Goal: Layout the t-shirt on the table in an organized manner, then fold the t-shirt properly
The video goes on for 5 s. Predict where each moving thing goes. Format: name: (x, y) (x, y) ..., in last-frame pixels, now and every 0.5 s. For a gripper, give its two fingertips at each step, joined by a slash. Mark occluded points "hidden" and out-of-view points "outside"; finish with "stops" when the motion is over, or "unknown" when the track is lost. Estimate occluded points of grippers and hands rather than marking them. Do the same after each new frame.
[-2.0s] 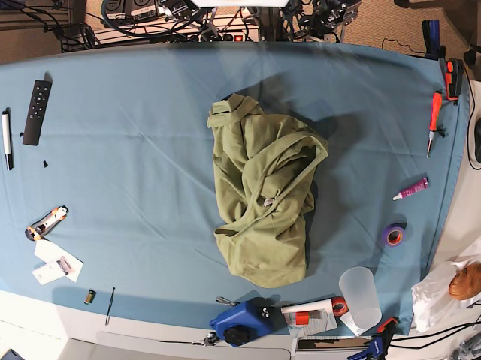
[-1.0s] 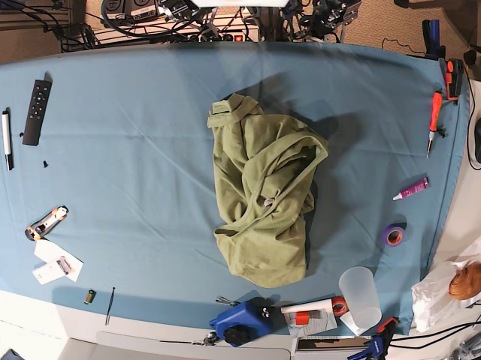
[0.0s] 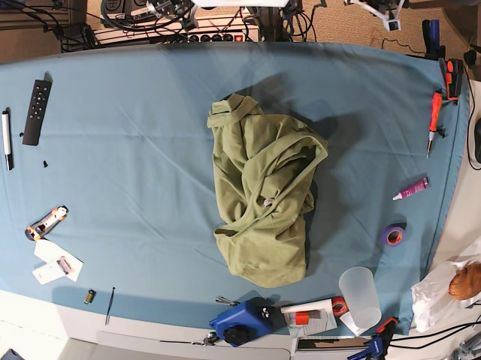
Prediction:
robot's left gripper: (381, 16)/(381, 16) (391, 0)/(391, 0) outside (396, 2)/(395, 2) (402, 56)/(402, 56) (421, 115)/(411, 111) (429, 126)/(408, 118) (430, 131)/(409, 124) (398, 142)/(376, 132) (348, 155)/(328, 145) (332, 167)/(314, 158)
robot's right gripper: outside outside outside (180, 26)/(179, 27) (167, 74)/(167, 74) (165, 81)/(151, 91) (200, 101)/(181, 116) (210, 104)/(196, 122) (210, 125)/(208, 127) (206, 130)/(205, 131) (205, 130)/(204, 130)

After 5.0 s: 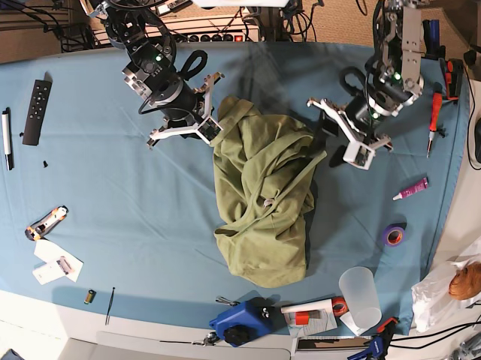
olive green t-shirt: (265, 191) (265, 192) (263, 193) (264, 191) (260, 190) (250, 191) (240, 190) (231, 187) (227, 180) stops
robot's left gripper: (332, 167)/(314, 158) (322, 160)/(306, 152) (305, 163)/(304, 162) (328, 193)/(326, 192) (319, 203)/(318, 201) (248, 182)/(246, 180) (124, 178)/(123, 176) (113, 177)/(111, 172) (164, 226)/(145, 196) (274, 240)/(250, 217) (345, 223)/(317, 204)
robot's right gripper: (205, 130)/(204, 130) (204, 129)/(203, 130) (204, 129)/(203, 130) (197, 129)/(187, 138) (143, 154)/(131, 160) (67, 157)/(55, 157) (1, 137)/outside outside (25, 151)/(14, 149) (108, 148)/(96, 151) (162, 117)/(151, 118)

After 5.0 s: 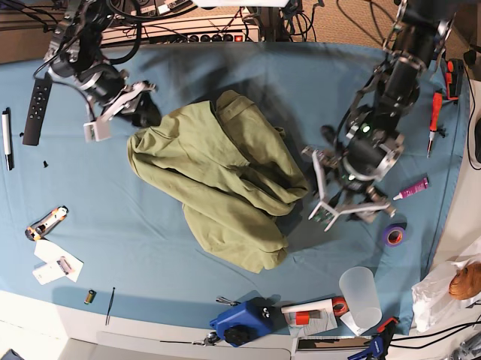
olive green t-shirt: (227, 180) (227, 180) (227, 180) (227, 179) (227, 179) (227, 179) (227, 181) (214, 194) (208, 199) (213, 211) (218, 224)
robot's left gripper: (345, 223)/(317, 204) (358, 210)/(330, 191) (356, 202)/(329, 183) (356, 202)/(329, 183) (356, 203)/(329, 184) (356, 203)/(329, 184) (318, 168)/(293, 148) (296, 167)/(266, 155) (276, 145)/(249, 135) (267, 153)/(265, 152) (330, 248)/(328, 247)
robot's right gripper: (162, 117)/(151, 118) (164, 111)/(153, 112) (172, 122)/(156, 123) (188, 115)/(175, 113) (153, 112)/(140, 109) (180, 123)/(168, 120) (161, 157)/(160, 157) (112, 226)/(111, 226) (100, 243)/(99, 243) (83, 243)/(82, 243) (66, 242)/(65, 242)

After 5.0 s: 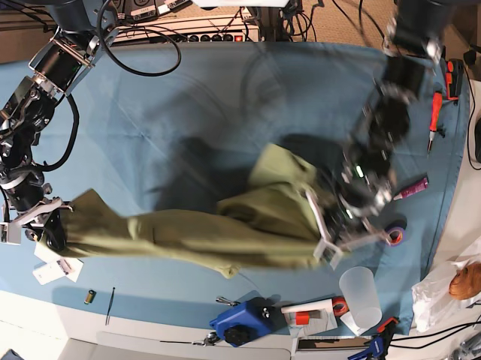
olive green t-shirt: (218, 224) (218, 279) (214, 281) (229, 244) (234, 220) (234, 214) (234, 214) (234, 214) (234, 214) (241, 207) (240, 186)
robot's left gripper: (330, 248)/(328, 247) (353, 330)/(351, 329) (374, 314)/(372, 314) (358, 231)/(357, 230) (347, 178)/(342, 175) (350, 176)/(332, 162) (347, 197)/(329, 182) (350, 204)/(334, 188) (359, 195)/(358, 194) (358, 146)/(356, 145) (359, 122)/(358, 121)
robot's right gripper: (66, 242)/(65, 242) (67, 278)/(66, 278) (62, 284)/(61, 283) (83, 229)/(83, 229) (95, 189)/(95, 189) (96, 184)/(95, 184) (97, 184)/(96, 184) (97, 184)/(96, 184) (97, 184)/(96, 184) (104, 177)/(104, 177) (104, 148)/(103, 149)

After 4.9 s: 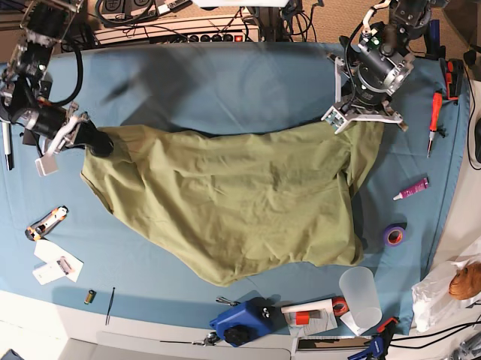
olive green t-shirt: (241, 191) (236, 170) (232, 149) (230, 148) (230, 148) (230, 148) (230, 148) (230, 148) (230, 148) (228, 149) (223, 151)
robot's left gripper: (355, 120)/(354, 118) (363, 115)/(361, 114) (362, 81)/(361, 80) (376, 84)/(359, 69) (379, 109)/(360, 96) (376, 122)/(356, 108) (370, 171)/(349, 158) (371, 176)/(351, 164) (371, 176)/(351, 164) (371, 176)/(351, 164) (367, 184)/(346, 171)
robot's right gripper: (112, 144)/(112, 145) (68, 135)/(67, 135) (75, 98)/(74, 98) (79, 97)/(70, 99) (78, 106)/(70, 109) (15, 127)/(7, 126) (71, 180)/(58, 183) (119, 222)/(107, 223) (142, 212)/(130, 213) (139, 203)/(138, 203) (111, 233)/(109, 233)

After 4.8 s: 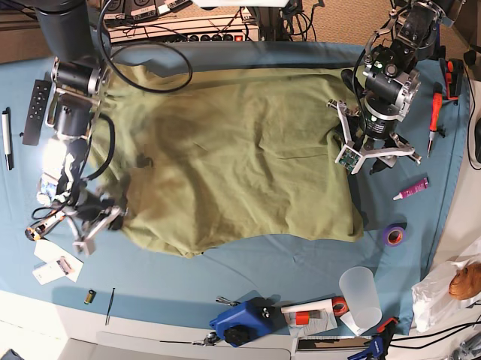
olive green t-shirt: (226, 150) (219, 153) (214, 154) (213, 155) (213, 155) (213, 155) (213, 155) (214, 155) (214, 155) (214, 155) (218, 156)
robot's left gripper: (371, 177)/(351, 164) (366, 190)/(344, 178) (360, 207)/(339, 198) (351, 235)/(336, 228) (374, 242)/(360, 243) (362, 223)/(349, 225) (345, 229)/(333, 230) (351, 227)/(339, 228) (362, 232)/(347, 232) (353, 224)/(339, 225) (358, 231)/(357, 231)
robot's right gripper: (123, 219)/(122, 219) (95, 222)/(94, 221) (84, 212)/(82, 212) (86, 210)/(85, 209) (89, 196)/(88, 195) (89, 196)/(88, 196) (92, 197)/(90, 197) stops

